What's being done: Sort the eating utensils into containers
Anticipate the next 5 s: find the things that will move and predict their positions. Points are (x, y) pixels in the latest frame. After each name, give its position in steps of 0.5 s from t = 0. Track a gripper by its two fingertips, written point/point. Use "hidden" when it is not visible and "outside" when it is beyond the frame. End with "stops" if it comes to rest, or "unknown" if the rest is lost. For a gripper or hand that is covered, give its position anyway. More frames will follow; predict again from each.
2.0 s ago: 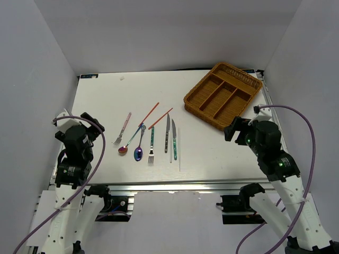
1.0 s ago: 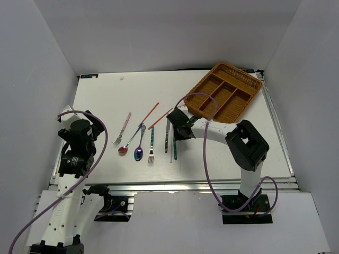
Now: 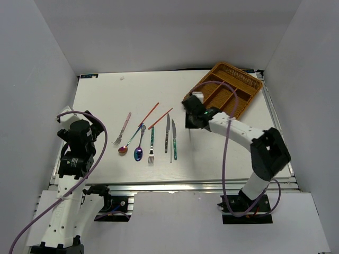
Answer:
white chopstick: (189, 123) (226, 101) (234, 105) (233, 110) stops
white chopstick: (171, 141) (171, 141) (171, 141) (171, 141) (171, 141) (171, 141) (171, 141) (171, 141) (171, 141) (193, 126) (223, 106)
robot's right gripper: (190, 124)/(190, 124) (232, 90)/(232, 90) (241, 96)/(241, 96) (236, 93)/(242, 98) (179, 109)/(194, 109) (167, 138)/(176, 137) (170, 142)/(174, 142) (170, 143)/(172, 143) (171, 143)/(171, 143) (170, 132)/(170, 132) (223, 100)/(223, 100)

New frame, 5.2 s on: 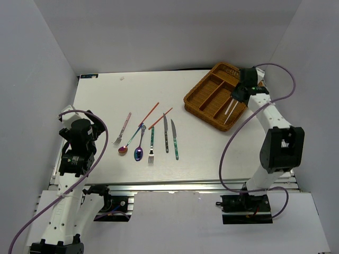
white chopstick: (234, 98) (233, 101) (231, 106) (228, 110) stops
robot's left gripper: (81, 132)/(97, 120) (81, 132)/(97, 121) (81, 132)/(97, 121) (81, 132)/(97, 121) (88, 129)/(105, 119) (138, 104)/(150, 104) (149, 107)/(158, 108) (152, 105)/(155, 106) (149, 105)/(149, 105) (141, 98)/(141, 98) (147, 106)/(147, 106)
robot's right gripper: (235, 96)/(235, 96) (235, 99)/(235, 99) (230, 106)/(235, 109) (207, 97)/(218, 101) (170, 120)/(185, 120) (188, 134)/(204, 134) (191, 139)/(207, 139) (191, 139)/(207, 138) (192, 137)/(208, 136) (189, 141)/(204, 140) (171, 134)/(183, 132)

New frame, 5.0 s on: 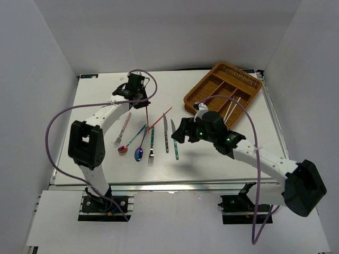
orange chopstick: (147, 112) (157, 121) (172, 124) (198, 118) (224, 111) (235, 110) stops
orange chopstick: (160, 119) (160, 119) (160, 119) (160, 119) (160, 119) (160, 119) (160, 119) (160, 119) (160, 118) (155, 109) (149, 112)
robot's left gripper: (146, 105)/(147, 105) (159, 114)/(159, 114) (164, 113)/(164, 113) (136, 101)/(153, 95) (122, 120)/(140, 117) (128, 124)/(146, 123) (149, 110)/(163, 114) (154, 116)/(160, 119) (154, 121)/(157, 122) (151, 113)/(151, 113) (148, 115)/(148, 115)
robot's right gripper: (172, 135)/(184, 133) (161, 131)/(170, 131) (160, 128)/(161, 128) (199, 110)/(199, 110) (230, 107)/(231, 107) (232, 102)/(239, 108) (222, 101)/(234, 108) (212, 119)/(225, 123) stops

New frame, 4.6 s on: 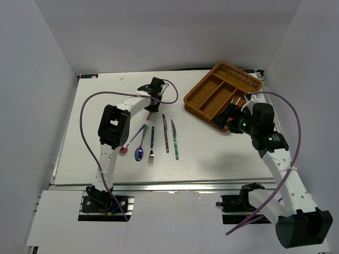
orange chopstick: (154, 106) (148, 114) (155, 108) (173, 111) (183, 115) (205, 111) (237, 104) (237, 109) stops
robot's left gripper: (151, 112)/(151, 112) (147, 116)/(148, 116) (152, 107)/(153, 107) (173, 118)/(173, 118) (182, 122)/(182, 122) (162, 117)/(178, 116) (136, 134)/(153, 136) (131, 135)/(148, 137) (109, 130)/(128, 126) stops
robot's right gripper: (212, 119)/(225, 123) (210, 120)/(222, 123) (200, 118)/(210, 122) (182, 110)/(191, 114) (182, 109)/(182, 109) (215, 98)/(215, 98) (240, 95)/(241, 96) (231, 99)/(242, 107) (180, 127)/(193, 125) (176, 146)/(185, 145) (178, 144)/(178, 144)

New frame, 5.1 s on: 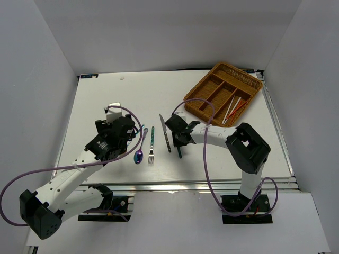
green-handled knife: (176, 138) (194, 110) (211, 95) (215, 100) hidden (215, 103) stops
dark-handled knife: (165, 133) (165, 133) (165, 133) (165, 133) (165, 133) (165, 133) (166, 132) (173, 124) (207, 102) (216, 100) (216, 104)
robot's left gripper: (107, 131)/(126, 127) (107, 131)/(126, 127) (107, 131)/(126, 128) (107, 131)/(126, 128) (104, 132)/(123, 127) (100, 131)/(119, 126) stops
robot's right gripper: (178, 144)/(178, 144) (194, 117)/(194, 117) (210, 98)/(210, 99) (210, 97)/(216, 102) (179, 102)/(188, 103) (166, 134)/(174, 132) (169, 141)/(170, 141) (172, 138)/(173, 138) (206, 108)/(207, 109) (211, 101)/(214, 104) (194, 99)/(207, 105)

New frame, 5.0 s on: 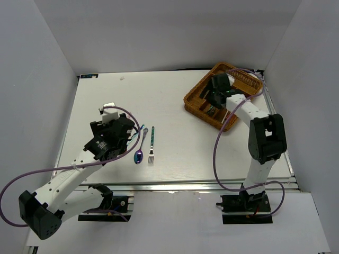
green-handled fork: (152, 146) (152, 146) (152, 146) (152, 146) (157, 139) (186, 95) (201, 88) (204, 89) (204, 92) stops
robot's left gripper: (101, 132)/(119, 126) (117, 131)/(135, 128) (142, 131)/(155, 130) (150, 136)/(154, 136) (156, 134)/(157, 134) (193, 82)/(194, 82) (205, 75)/(206, 76) (201, 78)/(209, 82) (188, 68)/(203, 74) (121, 82)/(138, 81) (118, 123)/(132, 122)
robot's right gripper: (201, 97)/(212, 104) (185, 116)/(201, 118) (196, 123)/(213, 124) (199, 132)/(215, 132) (201, 130)/(217, 130) (204, 129)/(220, 129) (207, 132)/(224, 132) (207, 133)/(223, 132) (207, 133)/(223, 132) (202, 134)/(217, 131) (196, 142)/(209, 137)

